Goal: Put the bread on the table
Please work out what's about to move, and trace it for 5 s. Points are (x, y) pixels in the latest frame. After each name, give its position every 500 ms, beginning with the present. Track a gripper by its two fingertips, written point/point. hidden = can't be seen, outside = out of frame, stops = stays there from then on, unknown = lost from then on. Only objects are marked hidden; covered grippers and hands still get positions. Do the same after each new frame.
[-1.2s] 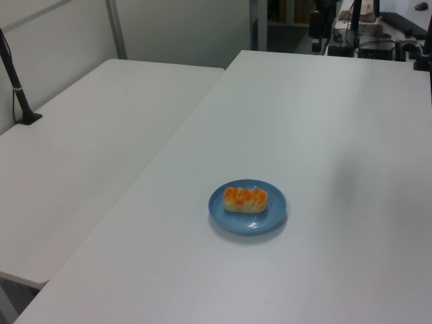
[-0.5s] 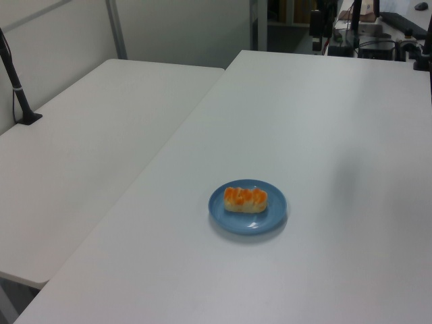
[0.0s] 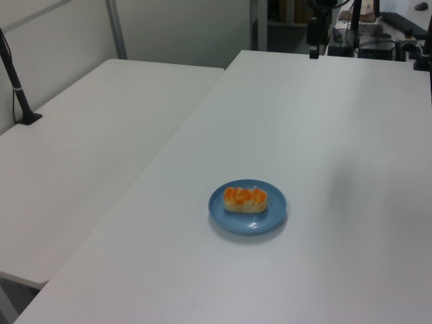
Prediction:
orange-topped bread roll: (246, 200) (246, 200) (246, 200) (246, 200) (246, 200) (245, 200) (242, 195) (245, 167) (260, 138) (272, 133) (286, 112)
gripper: (322, 46)/(314, 60) (303, 71)/(297, 87) (274, 126)/(266, 144) (262, 166)/(254, 186) (256, 184)/(249, 205) (251, 194)/(243, 215) (244, 199)/(241, 207) (247, 167)/(243, 174) (263, 140)/(260, 146) (275, 135)/(272, 142) (291, 111)/(288, 118)

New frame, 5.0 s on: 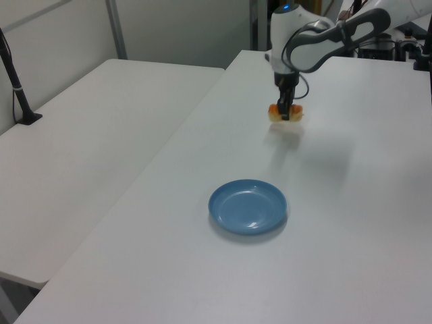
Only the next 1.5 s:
orange-topped bread roll: (286, 113) (293, 107) stops
gripper: (289, 113)/(287, 119) (296, 106)/(294, 113) (290, 97)/(285, 112) (298, 65)/(291, 81)

